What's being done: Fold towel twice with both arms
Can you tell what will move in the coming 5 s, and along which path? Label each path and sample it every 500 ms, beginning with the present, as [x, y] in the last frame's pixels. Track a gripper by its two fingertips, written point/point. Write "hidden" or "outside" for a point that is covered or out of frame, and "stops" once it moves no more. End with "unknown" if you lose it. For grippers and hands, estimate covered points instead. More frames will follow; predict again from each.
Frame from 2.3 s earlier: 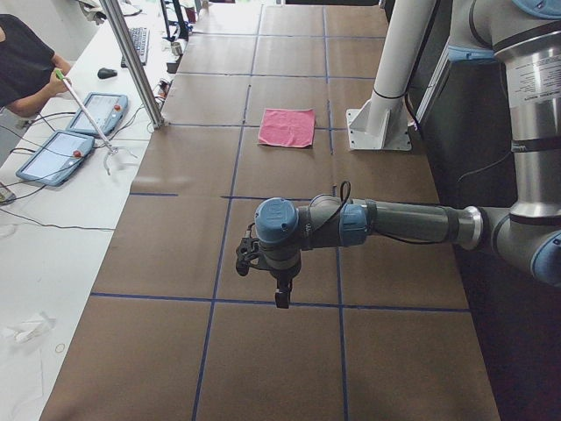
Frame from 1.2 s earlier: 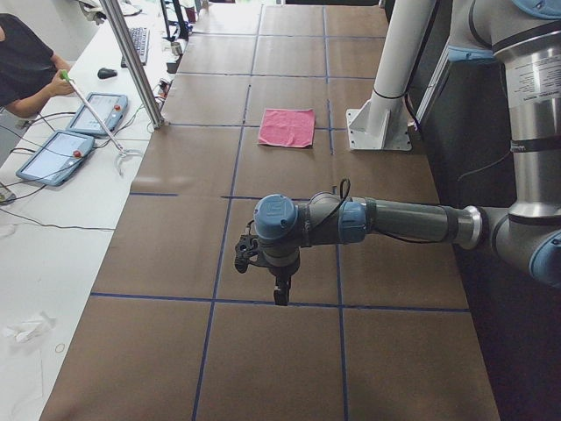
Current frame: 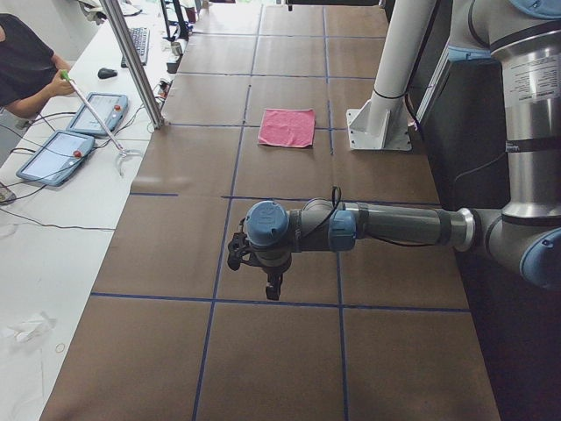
robot's left gripper: [277, 291]/[281, 260] [271, 257]/[271, 229] [274, 213]/[269, 189] [286, 172]/[279, 152] [297, 151]/[290, 135] [299, 150]/[292, 134] [299, 150]/[293, 134] [301, 150]/[295, 135] [309, 147]/[302, 132] [314, 150]/[308, 137] [314, 149]/[309, 139]
robot's right gripper: [290, 12]/[289, 6] [292, 33]/[291, 28] [296, 63]/[300, 58] [309, 95]/[316, 87] [312, 109]/[320, 101] [310, 112]/[317, 104] [311, 112]/[315, 107] stops

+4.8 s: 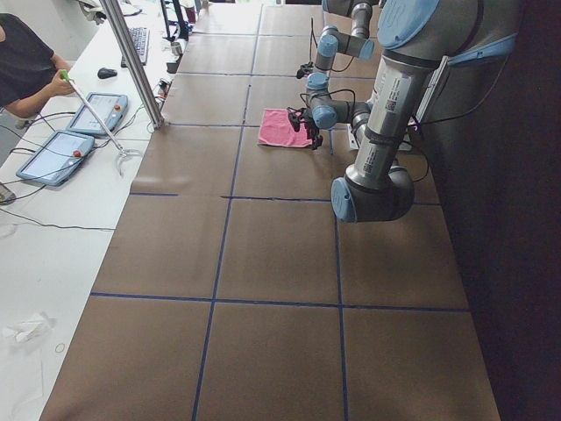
robot's left gripper: [314, 149]/[309, 140] [314, 149]/[309, 140] [311, 146]/[310, 144] [311, 141]/[311, 141] [315, 128]/[315, 128] [307, 125]/[307, 125] [292, 129]/[292, 128] [279, 133]/[279, 133] [274, 135]/[274, 135] [272, 137]/[272, 137] [270, 139]/[269, 138]
robot's right gripper: [313, 109]/[313, 109] [313, 109]/[313, 109] [313, 109]/[313, 109] [313, 108]/[313, 108] [315, 102]/[315, 102] [302, 96]/[302, 95] [286, 98]/[286, 98] [276, 102]/[276, 102] [270, 104]/[270, 104] stops

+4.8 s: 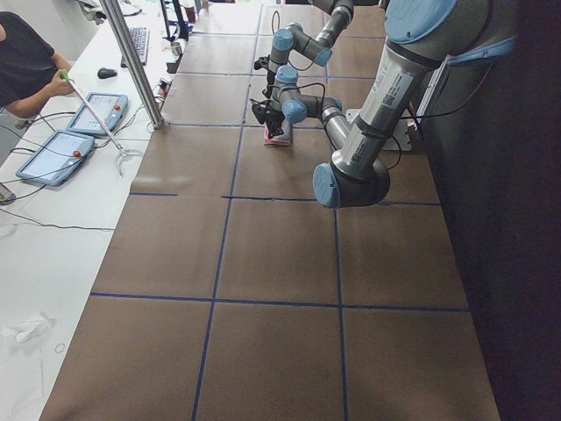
robot's left gripper: [270, 138]/[270, 138] [270, 141]/[267, 136] [268, 136]/[261, 123] [265, 133]/[259, 119] [266, 136]/[259, 123] [275, 140]/[268, 127] [289, 145]/[280, 133] [293, 146]/[284, 136] [290, 145]/[287, 141] [287, 141]/[287, 141] [280, 125]/[280, 125]
robot's right gripper: [270, 104]/[270, 104] [269, 104]/[271, 103] [269, 105]/[276, 100] [287, 108]/[294, 102] [285, 106]/[293, 101] [276, 98]/[286, 94] [269, 90]/[282, 85] [269, 90]/[282, 84] [269, 90]/[282, 84] [268, 86]/[281, 81] [267, 72]/[279, 67]

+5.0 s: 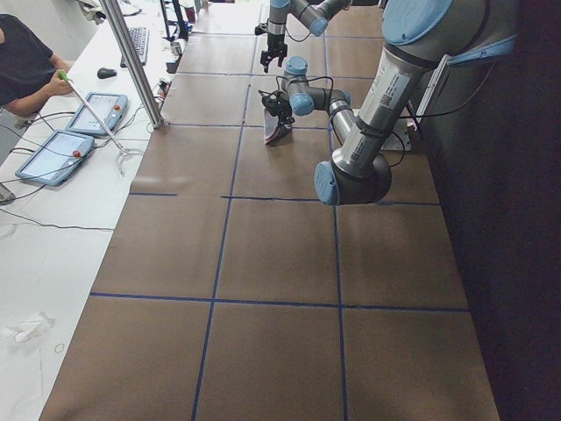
robot's left gripper: [280, 125]/[280, 125] [277, 108]/[277, 108] [280, 100]/[280, 99] [283, 103]/[281, 98] [287, 100]/[281, 84] [283, 110]/[280, 93] [276, 138]/[280, 122] [261, 176]/[271, 158] [252, 237]/[268, 214] [253, 286]/[267, 258] [262, 296]/[270, 265]
robot's right gripper: [267, 72]/[279, 67] [267, 64]/[279, 58] [268, 63]/[280, 57] [269, 62]/[280, 56] [268, 57]/[280, 51] [265, 40]/[275, 35] [268, 24]/[274, 17] [275, 14]/[277, 7] [281, 6]/outside [288, 3]/outside [290, 3]/outside

